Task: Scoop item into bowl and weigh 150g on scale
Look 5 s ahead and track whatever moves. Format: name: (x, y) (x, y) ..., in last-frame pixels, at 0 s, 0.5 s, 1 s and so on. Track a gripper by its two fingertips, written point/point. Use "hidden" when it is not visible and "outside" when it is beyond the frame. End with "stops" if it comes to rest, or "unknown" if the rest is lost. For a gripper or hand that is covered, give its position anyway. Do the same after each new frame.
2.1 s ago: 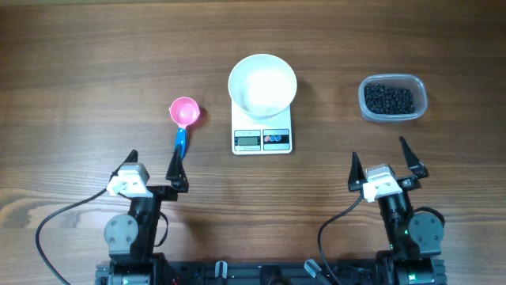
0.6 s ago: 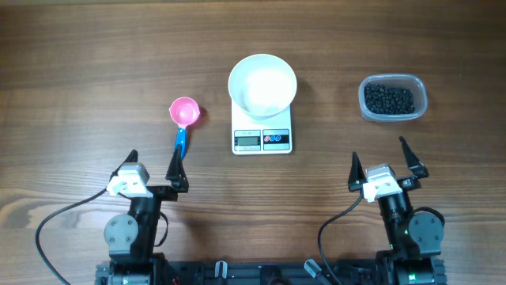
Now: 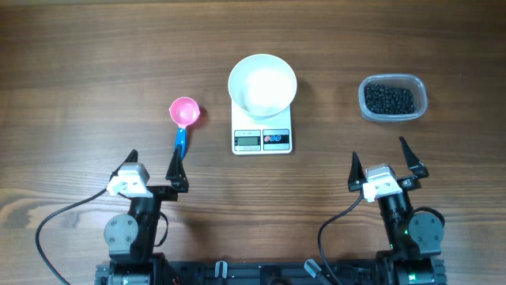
robot's left gripper: (136, 152)/(176, 152) (136, 152)/(176, 152) (136, 152)/(176, 152) (136, 152)/(176, 152) (136, 152)/(176, 152) (136, 152)/(176, 152) (136, 152)/(176, 152) (136, 152)/(176, 151) (122, 146)/(171, 152) (157, 113)/(190, 103) (164, 140)/(198, 129)

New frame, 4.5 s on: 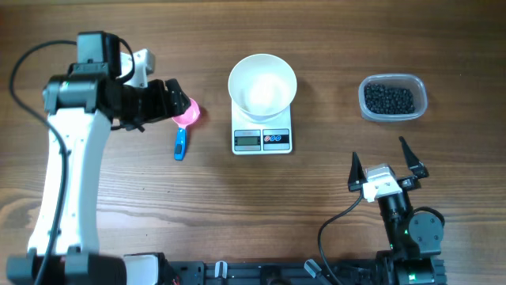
pink scoop with blue handle: (183, 124) (183, 124) (183, 124) (183, 124) (184, 125) (185, 129) (185, 134) stops
robot's left gripper: (157, 113)/(190, 103) (164, 140)/(198, 129) (170, 134)/(190, 128) (173, 138)/(196, 136) (175, 138)/(194, 137) (180, 136)/(190, 135) (185, 151)/(192, 149) (188, 153)/(202, 148) (182, 155)/(203, 148) (181, 150)/(196, 143) (182, 147)/(194, 142)

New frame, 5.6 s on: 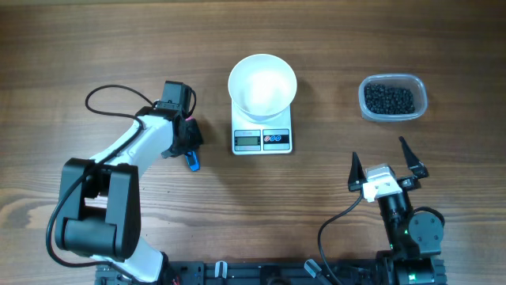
pink scoop with blue handle: (184, 137) (181, 135) (168, 127) (165, 140) stops
robot's left gripper: (184, 146)/(191, 144) (184, 149)/(189, 147) (177, 132)/(180, 129) (172, 145)/(174, 142) (171, 159)/(189, 146) (202, 133)/(202, 133) (200, 162)/(204, 161) (198, 162)/(202, 161) (167, 149)/(192, 137) (165, 154)/(181, 142) (164, 155)/(174, 149)

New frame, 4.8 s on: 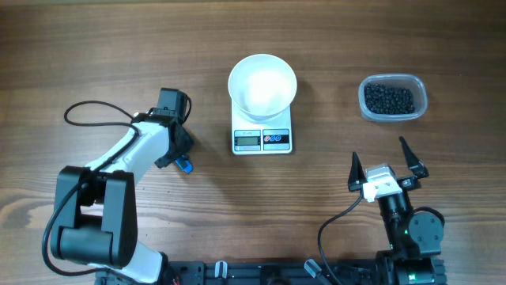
robot's left gripper: (167, 155)/(176, 149) (163, 153)/(177, 144) (157, 155)/(187, 136) stops
robot's right gripper: (356, 152)/(399, 138) (356, 152)/(399, 138) (356, 152)/(399, 138) (356, 152)/(399, 138) (354, 154)/(395, 138) (349, 156)/(403, 130) (331, 119)/(368, 86) (315, 121)/(343, 105) stops

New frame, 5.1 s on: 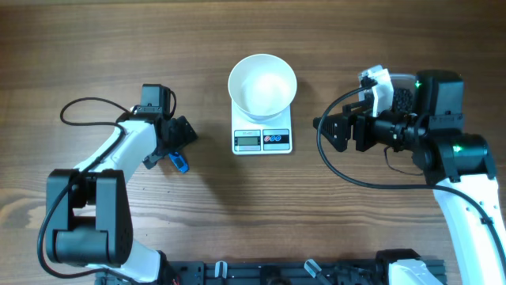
pink scoop with blue handle: (163, 142) (163, 142) (164, 140) (165, 138) (165, 138) (168, 137) (173, 133) (177, 132) (182, 136) (183, 142) (186, 139)
robot's left gripper: (157, 156)/(187, 137) (157, 156)/(187, 137) (157, 150)/(187, 131) (150, 123)/(182, 103) (156, 155)/(176, 143) (164, 149)/(177, 140) (165, 147)/(173, 142) (185, 117)/(187, 116) (189, 123)/(189, 122) (169, 170)/(191, 147) (178, 160)/(211, 147)
robot's right gripper: (315, 122)/(343, 109) (315, 120)/(343, 107) (315, 121)/(343, 107) (315, 120)/(343, 107) (312, 123)/(339, 116) (312, 123)/(339, 116) (312, 124)/(339, 117) (303, 120)/(323, 113) (271, 129)/(298, 125) stops

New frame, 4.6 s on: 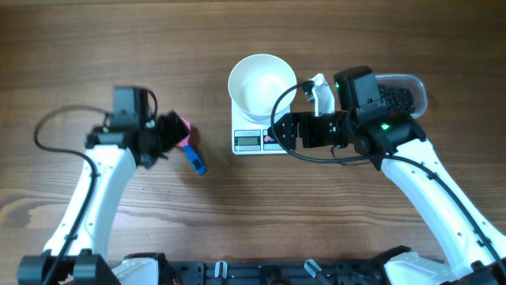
pink scoop with blue handle: (183, 142) (186, 139) (190, 133) (197, 121) (201, 128) (204, 131) (205, 132) (199, 123) (194, 106) (207, 91) (209, 91)
robot's left gripper: (161, 153)/(186, 132) (178, 157)/(210, 144) (189, 146)/(195, 143) (182, 93)/(184, 91) (163, 131)/(163, 130) (194, 177)/(197, 175) (178, 127)/(196, 117) (194, 130)/(195, 129) (192, 110)/(192, 110) (211, 99)/(211, 99) (212, 99)/(212, 99)
robot's right gripper: (270, 132)/(299, 129) (272, 131)/(302, 128) (273, 134)/(303, 131) (246, 115)/(270, 116) (212, 158)/(240, 153) (215, 158)/(245, 156) (211, 152)/(241, 153) (211, 155)/(241, 153) (228, 132)/(256, 129) (216, 108)/(228, 107) (212, 104)/(229, 103)

